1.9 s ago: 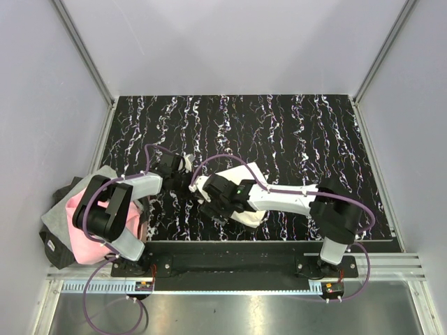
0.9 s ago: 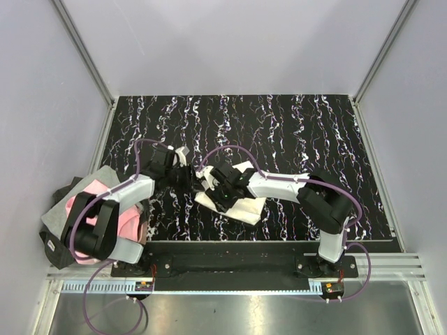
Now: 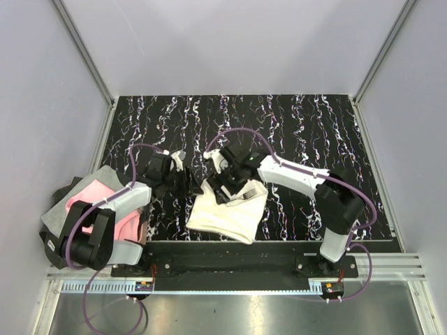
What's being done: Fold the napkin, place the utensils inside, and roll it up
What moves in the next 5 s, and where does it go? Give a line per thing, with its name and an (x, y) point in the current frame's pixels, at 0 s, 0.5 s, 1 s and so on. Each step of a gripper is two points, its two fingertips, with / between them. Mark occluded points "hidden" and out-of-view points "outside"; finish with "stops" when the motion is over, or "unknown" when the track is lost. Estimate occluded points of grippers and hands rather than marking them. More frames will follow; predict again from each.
white cloth napkin: (229, 210) (229, 211) (228, 211) (228, 211) (228, 211) (229, 211) (230, 203) (231, 198) (232, 197) (232, 197) (229, 200)
robot's left gripper: (194, 194)/(202, 192) (194, 191)/(204, 189) (199, 187)/(205, 186) (204, 187)/(204, 187) (205, 186)/(205, 186) (205, 186)/(205, 186) (210, 178)/(210, 178) (205, 167)/(213, 163) (189, 162)/(199, 155) (185, 165)/(196, 157) (181, 170)/(192, 163)
robot's right gripper: (218, 203)/(229, 191) (219, 196)/(230, 187) (221, 206)/(233, 199) (220, 207)/(232, 201) (222, 214)/(233, 210) (222, 206)/(234, 201) (222, 195)/(235, 187) (206, 218)/(219, 205) (207, 223)/(217, 210) (209, 222)/(213, 216) (209, 219)/(209, 219)

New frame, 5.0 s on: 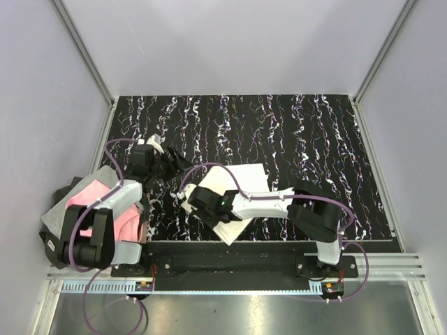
robot's left gripper: (180, 171)/(192, 164) (173, 184)/(185, 178) (176, 200)/(188, 193) (189, 212)/(200, 206) (196, 205)/(205, 197) (199, 200)/(207, 193) (196, 201)/(205, 195) stops
robot's right gripper: (208, 220)/(208, 220) (210, 219)/(210, 219) (212, 215)/(212, 215) (214, 215)/(214, 215) (214, 215)/(214, 215) (214, 215)/(214, 215) (212, 211)/(217, 209) (200, 237)/(206, 230) (214, 234)/(222, 227) (225, 232)/(233, 226) (214, 217)/(225, 209)

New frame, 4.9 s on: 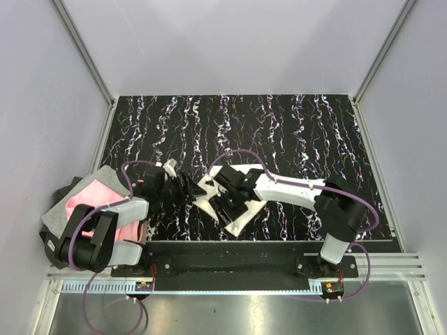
robot's left gripper: (195, 198)/(205, 192) (195, 198)/(205, 192) (195, 198)/(205, 191) (195, 197)/(206, 191) (196, 197)/(206, 190) (196, 197)/(206, 190) (192, 194)/(205, 187) (183, 191)/(198, 185) (182, 197)/(196, 192) (188, 202)/(197, 199) (193, 204)/(198, 202)
robot's right gripper: (221, 227)/(231, 220) (209, 205)/(222, 195) (208, 208)/(221, 198) (205, 210)/(219, 200) (206, 205)/(218, 196) (205, 215)/(208, 212) (211, 215)/(214, 212) (213, 220)/(214, 218) (221, 222)/(222, 221) stops

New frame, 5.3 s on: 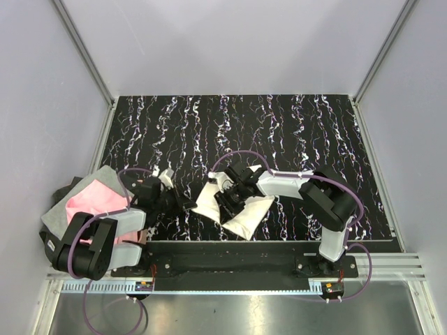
robot's left gripper: (196, 205)/(196, 205) (196, 205)/(196, 205) (197, 206)/(197, 206) (197, 206)/(198, 206) (187, 196)/(197, 191) (189, 201)/(201, 201) (193, 203)/(204, 205) (199, 206)/(207, 207) (200, 209)/(207, 210) (204, 211)/(204, 211) (201, 208)/(201, 208)
robot's right gripper: (222, 223)/(225, 220) (208, 223)/(216, 210) (211, 221)/(218, 209) (213, 215)/(213, 215) (214, 223)/(214, 223) (214, 220)/(214, 220) (214, 219)/(214, 219) (215, 219)/(215, 219) (215, 219)/(215, 219) (215, 216)/(217, 216) (227, 216)/(237, 205)

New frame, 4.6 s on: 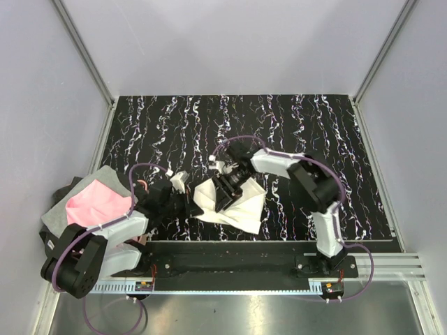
robot's left gripper: (202, 211)/(202, 211) (201, 208)/(201, 208) (201, 208)/(201, 208) (200, 208)/(200, 208) (198, 204)/(199, 204) (199, 202)/(199, 202) (200, 201)/(200, 201) (200, 201)/(200, 201) (199, 201)/(201, 201) (183, 199)/(199, 196) (185, 205)/(199, 200)
robot's right gripper: (217, 211)/(222, 209) (231, 228)/(241, 215) (234, 231)/(242, 221) (238, 228)/(240, 226) (234, 232)/(234, 231) (231, 231)/(234, 230) (224, 223)/(234, 212) (209, 223)/(218, 208) (210, 219)/(216, 209) (209, 219)/(212, 216) (213, 220)/(215, 217)

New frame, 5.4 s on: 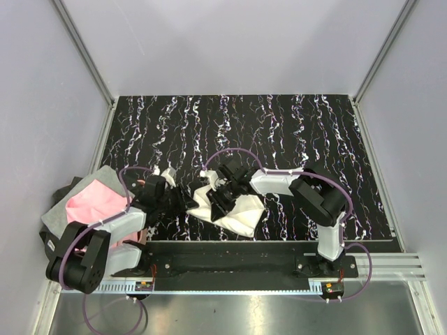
robot's left gripper: (194, 206)/(198, 204) (197, 206)/(197, 206) (198, 207)/(198, 207) (199, 207)/(199, 207) (191, 202)/(202, 197) (186, 209)/(198, 204) (197, 210)/(197, 210) (195, 207)/(195, 207) (196, 198)/(196, 198) (195, 198)/(195, 198) (193, 195)/(197, 193)
robot's right gripper: (213, 220)/(215, 217) (215, 211)/(223, 200) (212, 225)/(219, 209) (213, 224)/(219, 210) (214, 224)/(215, 221) (214, 224)/(215, 223) (214, 223)/(216, 223) (224, 197)/(233, 190) (224, 226)/(234, 209) (225, 228)/(233, 213) (225, 217)/(228, 213)

